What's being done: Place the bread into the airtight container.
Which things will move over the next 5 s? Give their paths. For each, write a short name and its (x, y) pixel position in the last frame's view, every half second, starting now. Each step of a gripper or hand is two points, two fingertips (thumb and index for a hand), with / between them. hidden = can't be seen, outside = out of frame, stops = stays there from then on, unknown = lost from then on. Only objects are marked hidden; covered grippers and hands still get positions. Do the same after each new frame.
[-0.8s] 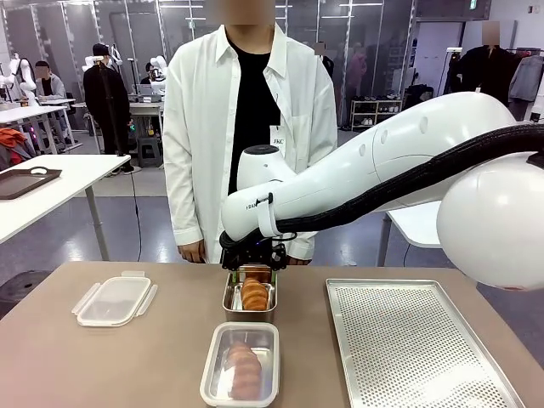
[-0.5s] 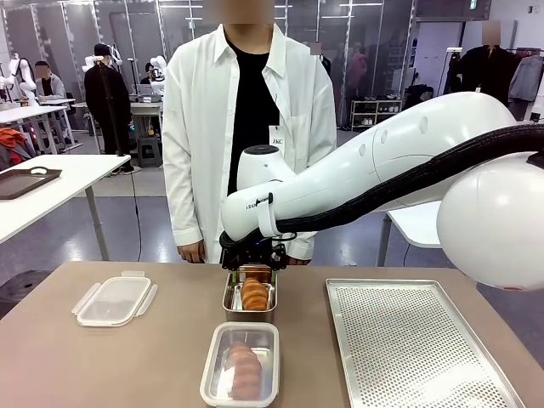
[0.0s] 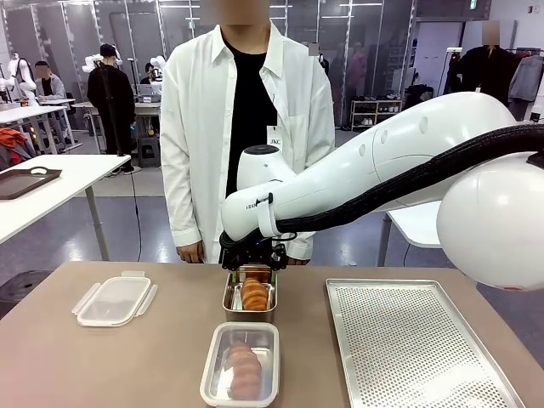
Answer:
translucent plastic lid: (115, 300) (115, 300) (121, 295) (153, 269) (200, 249) (245, 260) (248, 279) (250, 287) stops
human hand on the left: (202, 258)/(197, 264) (198, 258)/(193, 263) (169, 250)/(161, 258) (180, 246)/(167, 250) (194, 231)/(186, 241) (215, 255)/(209, 272) (221, 271)/(212, 285) (229, 277)/(215, 284) (231, 287)/(223, 300) (251, 304)/(248, 319) (218, 264)/(212, 277)
human hand on the right: (286, 261)/(291, 269) (285, 261)/(288, 269) (259, 257)/(262, 266) (213, 250)/(220, 258) (233, 244)/(241, 255) (268, 257)/(277, 268) (269, 280)/(284, 293) (270, 286)/(294, 305) (261, 273)/(270, 285) (248, 275)/(249, 286) (253, 224)/(266, 238)
robot's right gripper: (271, 281)/(236, 280) (270, 281)/(236, 280) (293, 250)/(254, 250) (388, 184)/(343, 186) (478, 139)/(429, 145) (524, 127)/(470, 133) (518, 123)/(464, 130) stops

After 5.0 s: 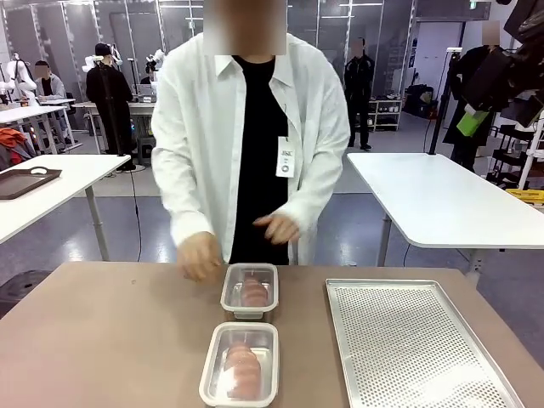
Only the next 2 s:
human hand on the left: (218, 264)/(212, 277) (193, 251)/(192, 258) (212, 261)/(207, 267) (235, 260)/(231, 266) (228, 258)/(222, 266)
human hand on the right: (253, 224)/(266, 238) (331, 224)/(337, 230) (314, 243)/(319, 250) (288, 255)/(294, 267) (337, 263)/(344, 271)

